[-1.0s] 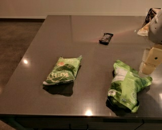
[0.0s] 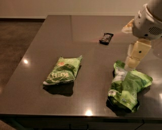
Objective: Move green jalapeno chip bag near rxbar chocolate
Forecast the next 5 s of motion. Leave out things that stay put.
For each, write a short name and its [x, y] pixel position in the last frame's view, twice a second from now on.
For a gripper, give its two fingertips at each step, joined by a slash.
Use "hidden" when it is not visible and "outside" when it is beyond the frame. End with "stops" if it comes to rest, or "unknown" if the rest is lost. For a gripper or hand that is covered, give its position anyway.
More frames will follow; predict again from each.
green jalapeno chip bag: [64, 71] [64, 71] [64, 71] [64, 71] [63, 71] [62, 70] [64, 68] [70, 64] [79, 57] [87, 50] [98, 46]
robot gripper: [129, 70]/[123, 31] [112, 71]/[104, 35] [95, 73]/[85, 40] [82, 76]/[70, 45] [77, 78]/[64, 52] [73, 78]/[63, 57] [73, 70]/[67, 58] [77, 60]/[74, 56] [85, 52]/[83, 48] [92, 46]/[90, 42] [102, 43]/[100, 39]

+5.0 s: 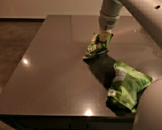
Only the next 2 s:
green jalapeno chip bag: [98, 46] [107, 43] [111, 43] [113, 44] [115, 45]
robot gripper: [102, 43]/[100, 39] [111, 41]/[109, 37] [115, 41]/[114, 37] [116, 43]/[116, 38] [117, 45]/[118, 38]

